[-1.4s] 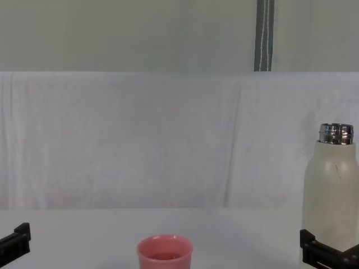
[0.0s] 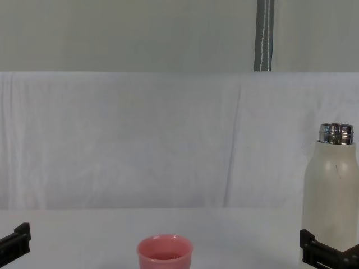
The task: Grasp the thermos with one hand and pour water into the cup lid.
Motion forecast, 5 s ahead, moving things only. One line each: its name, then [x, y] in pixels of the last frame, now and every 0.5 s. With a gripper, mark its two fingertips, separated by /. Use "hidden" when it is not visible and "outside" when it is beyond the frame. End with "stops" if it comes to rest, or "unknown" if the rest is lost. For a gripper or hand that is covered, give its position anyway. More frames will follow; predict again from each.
robot's right gripper: [301, 230]/outside [301, 230]/outside [306, 229]/outside [325, 223]/outside [326, 219]/outside [315, 214]/outside [307, 210]/[358, 209] [302, 207]/[352, 206] [301, 206]/[350, 205] [300, 208]/[348, 206] [299, 209]/[347, 206]

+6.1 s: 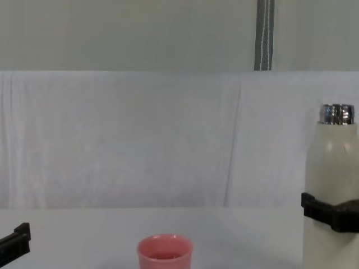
cream thermos with steel neck: [333, 193] [328, 183] [322, 173] [315, 166] [305, 168] [294, 170] [283, 174] [271, 187] [269, 197] [265, 203] [256, 207]
robot's right gripper: [302, 191]/[348, 186] [300, 181]/[345, 174] [297, 174]/[342, 162] [285, 169]/[326, 148] [276, 168]/[311, 136] [274, 172]/[306, 134] [263, 193]/[289, 150] [254, 205]/[276, 160] [256, 216]/[273, 168] [255, 222]/[269, 172] [244, 229]/[256, 178]

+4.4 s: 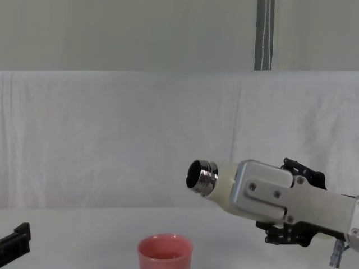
cream thermos with steel neck: [267, 202] [258, 206] [254, 209] [255, 210] [256, 210] [257, 207] [257, 206] [257, 207] [256, 205] [256, 202] [255, 195]
robot's right gripper: [256, 220]/[271, 170] [246, 229]/[258, 178] [244, 233]/[254, 181] [246, 234]/[254, 182] [248, 235]/[254, 183] [250, 229]/[255, 178] [250, 230]/[253, 179] [250, 231]/[252, 179] [251, 229]/[251, 177] [252, 224]/[250, 173] [250, 216]/[249, 165]

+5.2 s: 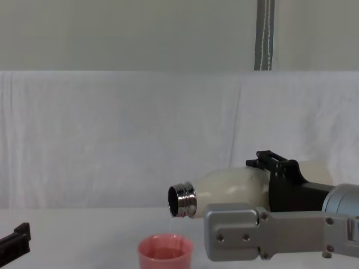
cream thermos with steel neck: [254, 191] [255, 188] [255, 189] [254, 188] [254, 187] [256, 187] [257, 181] [268, 169] [288, 159] [313, 170] [334, 183]
robot's right gripper: [249, 214]/[249, 163] [251, 212]/[250, 161] [250, 212]/[249, 161] [249, 209]/[248, 159] [248, 211]/[248, 160] [246, 210]/[255, 159] [244, 204]/[258, 153] [249, 183]/[277, 139] [263, 175]/[299, 141] [284, 177]/[326, 156] [303, 185]/[347, 173]

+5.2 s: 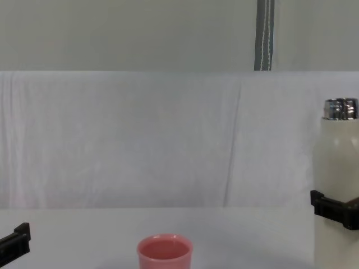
cream thermos with steel neck: [342, 189] [346, 197] [339, 199] [338, 201] [337, 202] [337, 204] stops
robot's right gripper: [312, 191]/[358, 184] [314, 198]/outside [308, 199]/[353, 195] [306, 202]/[351, 198] [307, 204]/[351, 200] [307, 205]/[351, 201] [307, 206]/[351, 202] [307, 207]/[351, 202] [306, 206]/[352, 202] [306, 206]/[351, 203] [309, 206]/[355, 202]

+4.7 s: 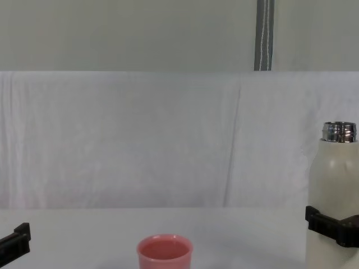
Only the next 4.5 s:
robot's right gripper: [306, 206]/[352, 203] [310, 205]/[356, 202] [313, 206]/outside [318, 206]/outside [328, 210]/outside [332, 221]/outside [305, 241]/[355, 234] [283, 254]/[333, 244] stops

